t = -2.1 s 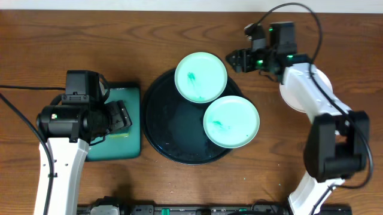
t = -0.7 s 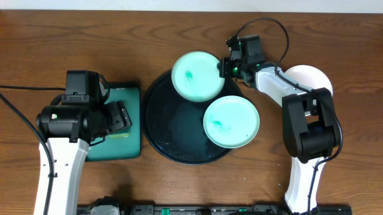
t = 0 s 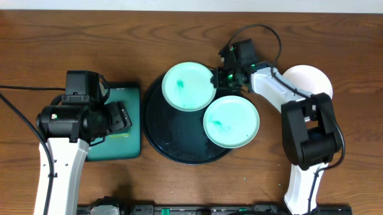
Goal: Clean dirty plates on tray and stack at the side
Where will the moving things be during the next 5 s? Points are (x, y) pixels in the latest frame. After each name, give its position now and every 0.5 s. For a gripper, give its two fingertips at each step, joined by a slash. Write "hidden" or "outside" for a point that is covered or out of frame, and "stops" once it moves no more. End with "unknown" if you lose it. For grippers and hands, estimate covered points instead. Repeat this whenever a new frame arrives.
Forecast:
mint green plate: (189, 87) (186, 94) (189, 91) (189, 91) (190, 91) (190, 91) (190, 91) (190, 91) (187, 95) (183, 99) (180, 104)
green and yellow sponge: (119, 128) (119, 128) (119, 128) (119, 128) (120, 128) (116, 113) hidden hidden hidden hidden (145, 110)
robot's left gripper: (100, 128)/(125, 118) (100, 127)/(125, 116) (109, 123)/(126, 116) (107, 121)/(120, 115) (118, 122)/(120, 121) (114, 106)/(116, 106) (103, 86)/(105, 86) (99, 86)/(101, 85) (102, 99)/(104, 99) (124, 106)/(125, 106) (137, 105)/(139, 104)
robot's right gripper: (211, 81)/(211, 81) (211, 87)/(211, 87) (213, 87)/(213, 87) (213, 88)/(213, 88) (213, 89)/(213, 89) (214, 90)/(214, 90) (214, 91)/(214, 91) (215, 92)/(215, 92) (215, 92)/(215, 92) (212, 94)/(212, 94) (203, 99)/(203, 99)

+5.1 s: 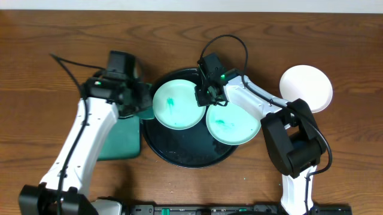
green and yellow sponge: (145, 110) (170, 110) (182, 111) (185, 109) (165, 112) (174, 120) (188, 122) (177, 119) (150, 116) (127, 111) (123, 119)
robot's left gripper: (144, 102)/(145, 102) (170, 106)/(171, 106) (190, 105)/(191, 105) (188, 102)/(189, 102) (153, 107)/(155, 106) (175, 119)/(176, 119) (192, 116)/(194, 116) (170, 112)/(171, 112) (152, 110)/(154, 109) (118, 103)/(120, 103) (116, 116)/(118, 115)
robot's right gripper: (203, 99)/(203, 99) (203, 101)/(203, 101) (203, 103)/(203, 103) (203, 104)/(203, 104) (203, 104)/(203, 104) (201, 105)/(201, 105) stops

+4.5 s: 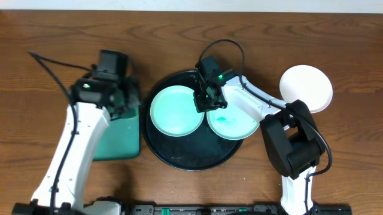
mint green plate: (177, 111) (177, 111) (176, 113) (175, 118) (178, 107) (180, 103) (197, 99) (205, 99) (199, 99) (199, 100) (204, 99)
mint green plate: (234, 114) (234, 114) (234, 116) (233, 120) stops
green and yellow sponge: (127, 111) (123, 119) (121, 123) stops
round black tray: (193, 120) (193, 120) (193, 122) (191, 126) stops
robot's left gripper: (118, 103)/(120, 103) (116, 116)/(118, 115) (109, 115)/(123, 109) (93, 115)/(115, 104) (92, 119)/(115, 107) stops
robot's right gripper: (202, 107)/(202, 107) (202, 107)/(202, 107) (202, 107)/(202, 107) (199, 114)/(199, 114) (203, 106)/(203, 106) (205, 99)/(205, 99) (227, 89)/(227, 89) (229, 88)/(229, 88) (220, 86)/(220, 86) (211, 89)/(211, 89) (212, 88)/(212, 88)

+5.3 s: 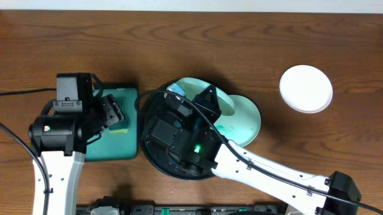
mint green plate: (205, 99) (205, 98) (195, 98) (189, 96) (191, 92) (193, 88) (273, 61) (313, 76) (304, 85) stops
robot's right gripper: (212, 88)/(212, 88) (212, 87)/(212, 87) (211, 85)/(211, 85) (209, 84)/(209, 84) (219, 86)/(219, 86) (223, 79)/(223, 79) (313, 73)/(313, 73) (332, 95)/(332, 95) (325, 98)/(327, 99) (311, 64)/(337, 76) (269, 89)/(294, 100)

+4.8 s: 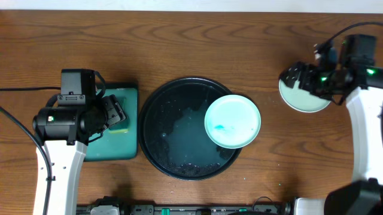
mint green plate: (233, 122) (233, 122) (233, 122) (231, 123) (225, 114) (206, 113) (199, 115) (196, 116) stops
green and yellow sponge: (119, 124) (119, 124) (119, 124) (119, 124) (119, 124) (119, 124) (118, 123) (117, 123) (116, 122) (111, 105) (105, 87)
robot's left gripper: (95, 122)/(118, 110) (95, 122)/(118, 110) (95, 122)/(118, 110) (95, 122)/(118, 110) (95, 122)/(118, 110) (95, 122)/(118, 110) (94, 120)/(117, 108) (104, 111)/(118, 105) (109, 112)/(117, 109) (114, 113)/(116, 112) (109, 98)/(111, 97)
robot's right gripper: (279, 78)/(304, 88) (255, 94)/(275, 102) (250, 101)/(262, 106) (243, 109)/(254, 111) (248, 115)/(248, 115) (232, 115)/(232, 115) (221, 119)/(221, 119) stops

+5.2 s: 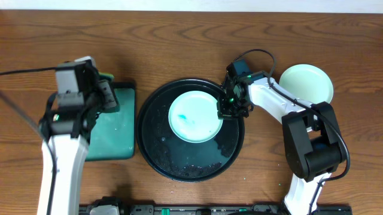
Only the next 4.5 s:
mint green plate: (196, 116) (196, 116) (196, 116) (196, 116) (193, 118) (182, 125) (178, 127) (178, 127) (177, 127) (174, 127)
green and yellow sponge: (103, 80) (97, 76) (96, 75) (97, 84) (117, 120) (145, 116) (162, 129) (178, 134) (183, 134) (171, 127)
round black tray: (190, 130) (190, 130) (190, 130) (190, 130) (188, 131) (177, 138) (174, 142) stops
rectangular tub of soapy water: (107, 122) (107, 122) (107, 122) (107, 122) (104, 122) (94, 122) (92, 122) stops
robot's left gripper: (101, 89)/(102, 88) (94, 86)/(96, 86) (94, 86)/(96, 86) (93, 90)/(95, 89) (109, 111)/(111, 110) (146, 109)/(147, 108) (158, 122)/(160, 121) (179, 123)/(180, 123) (189, 123)/(191, 123) (165, 113)/(166, 113)
robot's right gripper: (219, 117)/(219, 117) (219, 117)/(219, 117) (219, 117)/(219, 117) (219, 117)/(219, 117) (219, 118)/(219, 118) (203, 125)/(203, 125) (202, 125)/(202, 125) stops

